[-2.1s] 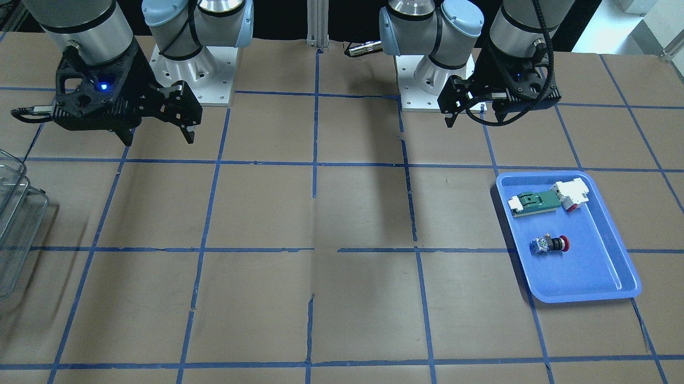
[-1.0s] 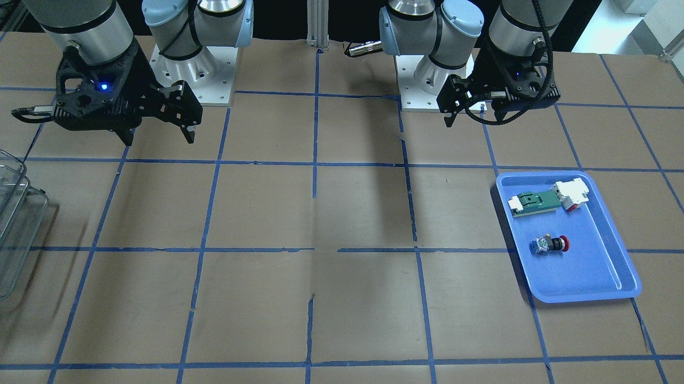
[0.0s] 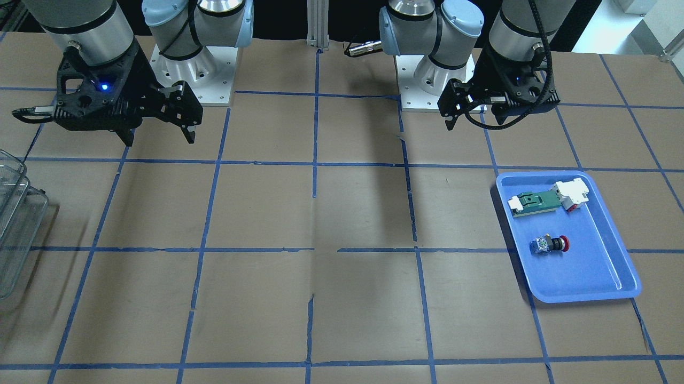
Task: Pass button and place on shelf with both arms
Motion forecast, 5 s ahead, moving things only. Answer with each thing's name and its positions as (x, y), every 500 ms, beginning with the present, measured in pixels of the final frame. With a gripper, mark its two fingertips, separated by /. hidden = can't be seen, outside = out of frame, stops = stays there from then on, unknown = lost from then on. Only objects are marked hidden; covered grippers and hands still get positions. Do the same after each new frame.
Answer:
robot's left gripper: (495, 122)/(450, 127) (498, 124)/(453, 129) (540, 129)/(500, 143) (603, 143)/(593, 172) (610, 173)/(619, 206) (598, 204)/(614, 239) (580, 221)/(596, 256) (564, 226)/(578, 261) (558, 229)/(570, 263) (556, 230)/(567, 263) (555, 238)/(562, 258)

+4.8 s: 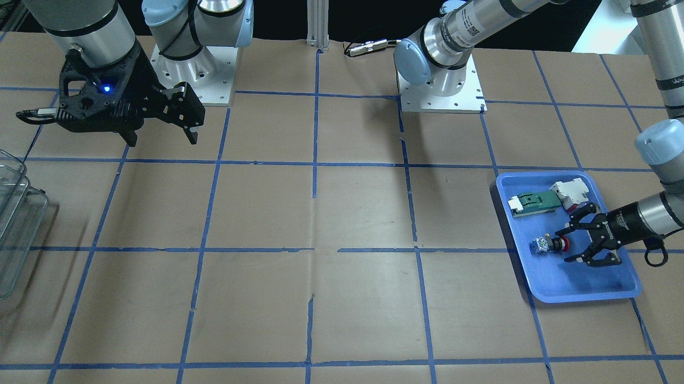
red-capped push button: (550, 244) (555, 243) (559, 241) (544, 236) (479, 216) (395, 191) (327, 168) (305, 155) (283, 141) (267, 130) (266, 129)
robot's left gripper: (555, 234)/(565, 261) (555, 239)/(560, 254) (562, 236)/(568, 252) (558, 232)/(566, 249) (487, 219)/(492, 238) (393, 190)/(396, 210) (338, 161)/(339, 181) (298, 134)/(298, 153) (284, 126)/(284, 145) stops
robot's right gripper: (191, 137)/(135, 138) (191, 137)/(136, 139) (191, 137)/(136, 139) (193, 136)/(137, 139) (215, 130)/(160, 141) (236, 116)/(185, 140) (239, 96)/(198, 133) (243, 88)/(222, 130) (244, 89)/(236, 131) (248, 88)/(238, 130) (255, 92)/(244, 135)

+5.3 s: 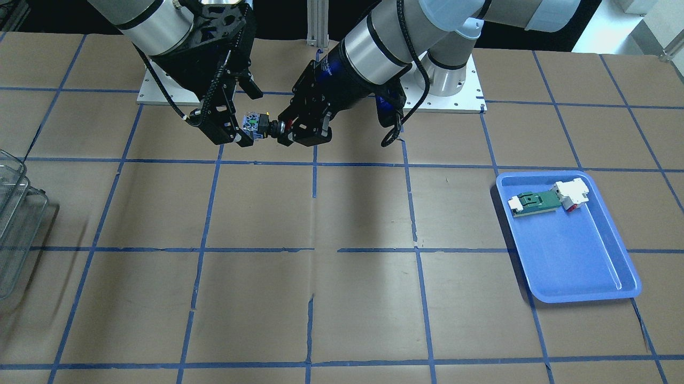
red-capped push button: (265, 127) (266, 126) (268, 126) (270, 126) (253, 135) (230, 147) (175, 166) (48, 199) hidden hidden hidden
robot's left gripper: (282, 121)/(282, 141) (282, 120)/(282, 140) (282, 120)/(282, 139) (283, 119)/(283, 139) (287, 111)/(287, 145) (301, 111)/(302, 151) (380, 148)/(377, 185) (472, 157)/(447, 182) (494, 134)/(450, 137) (512, 121)/(465, 123) (510, 110)/(461, 108)
robot's right gripper: (258, 96)/(247, 140) (260, 99)/(251, 141) (261, 112)/(255, 136) (265, 115)/(261, 134) (266, 115)/(262, 134) (257, 120)/(253, 139) (170, 151)/(160, 171) (27, 185)/(13, 204) outside outside outside

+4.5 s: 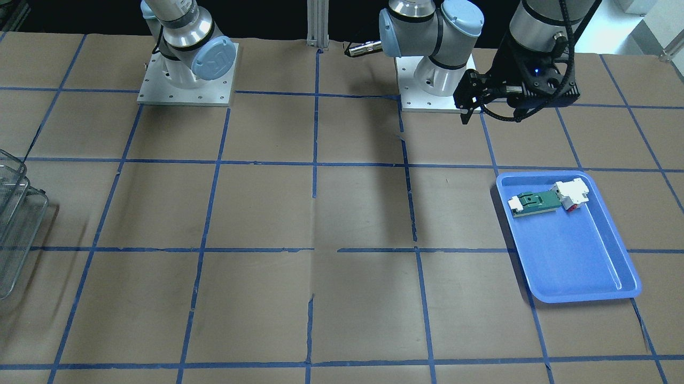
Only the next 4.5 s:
robot's left gripper: (512, 120)/(464, 122) (510, 110)/(461, 108) stops
robot's right gripper: outside outside (66, 137)/(18, 176) (152, 132)/(97, 159) (172, 109)/(113, 120) (175, 107)/(120, 110) (162, 118)/(105, 113) (162, 128)/(104, 121) (167, 130)/(110, 124) (168, 130)/(111, 124)

